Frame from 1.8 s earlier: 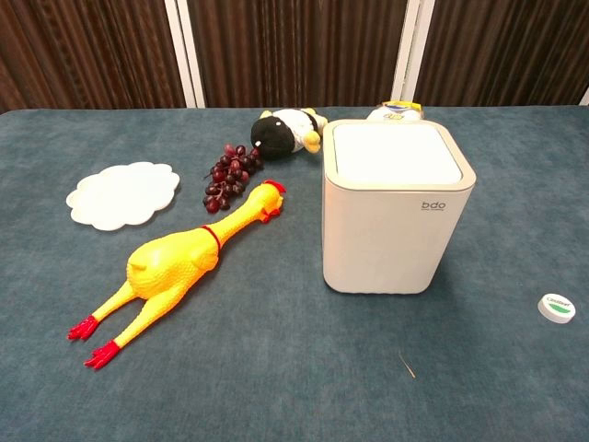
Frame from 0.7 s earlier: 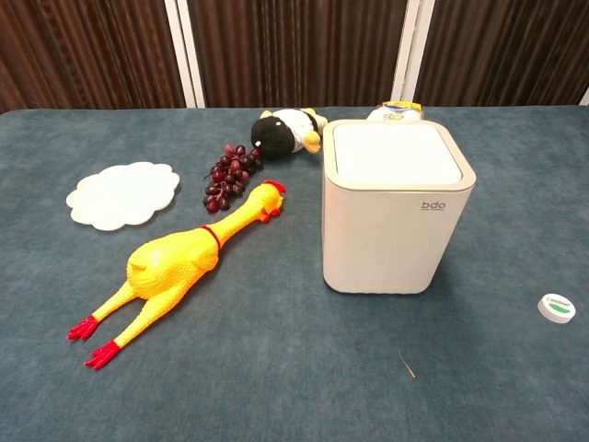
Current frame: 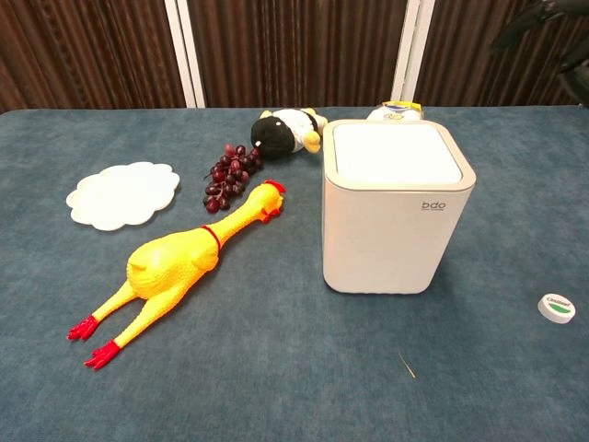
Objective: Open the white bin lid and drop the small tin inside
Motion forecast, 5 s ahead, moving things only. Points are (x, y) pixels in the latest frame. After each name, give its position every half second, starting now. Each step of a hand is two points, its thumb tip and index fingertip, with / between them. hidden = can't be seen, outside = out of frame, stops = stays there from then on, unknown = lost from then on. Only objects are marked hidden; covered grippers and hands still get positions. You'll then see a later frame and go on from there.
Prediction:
white bin lid: (395, 153) (395, 153) (395, 153) (395, 153) (395, 153) (395, 154) (395, 156) (397, 146) (395, 123) (390, 99) (390, 99)
robot hand: (575, 92)/(491, 47) (527, 133)/(451, 102) (494, 165)/(423, 144) (497, 171)/(425, 149) (497, 177)/(426, 156) (496, 184)/(424, 164) (496, 186)/(423, 166) (506, 170)/(433, 146) (512, 160)/(438, 134) outside outside

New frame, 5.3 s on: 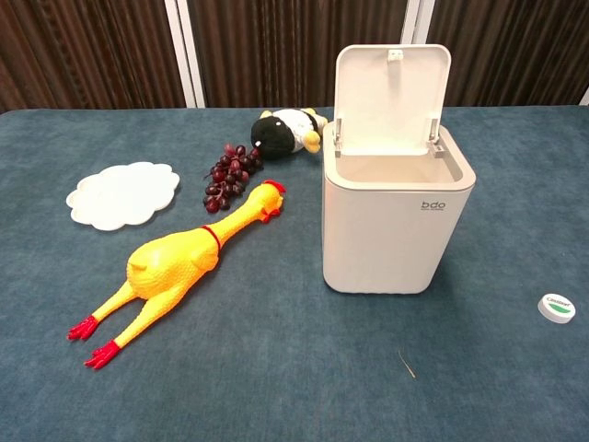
small white and green tin: (556, 308) (556, 308) (556, 308) (556, 308) (558, 310) (570, 285) hidden hidden (428, 174) hidden hidden
robot hand: outside outside (587, 311)/(566, 273) (574, 319)/(546, 287) (563, 323)/(543, 296) (575, 300)/(559, 271) outside outside (459, 152)/(422, 94) (529, 109)/(500, 45) outside

